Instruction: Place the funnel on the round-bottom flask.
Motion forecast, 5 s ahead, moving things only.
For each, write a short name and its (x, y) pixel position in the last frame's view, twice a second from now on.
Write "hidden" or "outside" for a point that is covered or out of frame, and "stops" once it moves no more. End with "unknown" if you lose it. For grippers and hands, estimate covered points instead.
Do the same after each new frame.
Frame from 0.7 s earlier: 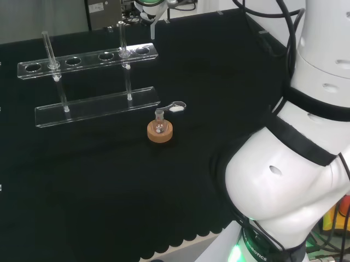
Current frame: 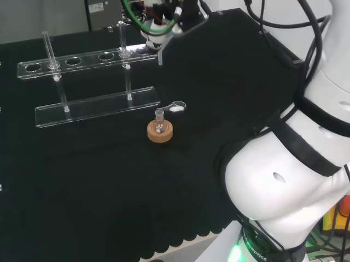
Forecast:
translucent plastic funnel: (161, 44) (162, 55) (163, 67) (164, 79) (163, 83) (161, 87) (161, 89) (160, 91) (159, 94) (159, 97) (160, 98)
robot's hand: (151, 36) (157, 54) (158, 65) (156, 74) (155, 79) (153, 83) (151, 85) (150, 87) (150, 91) (150, 93) (152, 94)

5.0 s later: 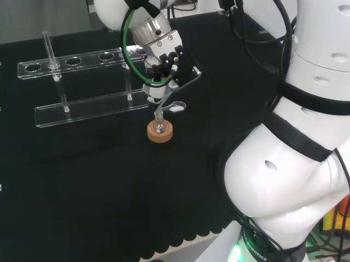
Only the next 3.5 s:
robot's hand: (152, 94) (154, 94) (152, 96) (152, 98) (153, 99) (153, 95) (149, 90) (157, 72)

